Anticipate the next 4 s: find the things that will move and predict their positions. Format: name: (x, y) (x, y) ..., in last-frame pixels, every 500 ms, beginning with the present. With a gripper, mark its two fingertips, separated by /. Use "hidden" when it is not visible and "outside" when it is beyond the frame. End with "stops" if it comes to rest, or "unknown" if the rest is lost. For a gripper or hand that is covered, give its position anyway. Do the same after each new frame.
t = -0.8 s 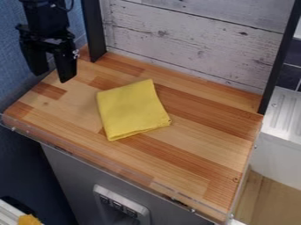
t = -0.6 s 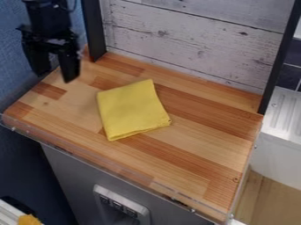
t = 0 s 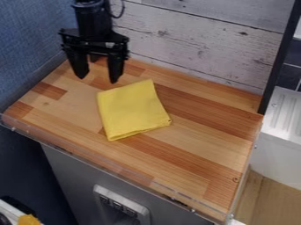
folded yellow cloth: (132, 109) (132, 109) (132, 109) (132, 109) (132, 109) (132, 109) (132, 109) (133, 111) (139, 115)
black robot gripper: (82, 78)/(113, 83) (107, 76)/(138, 79) (115, 85)/(137, 86) (123, 93)/(137, 94) (132, 102)/(137, 102) (129, 109)/(134, 109) (128, 117)/(133, 117) (130, 119)/(135, 119) (135, 122)/(140, 122)

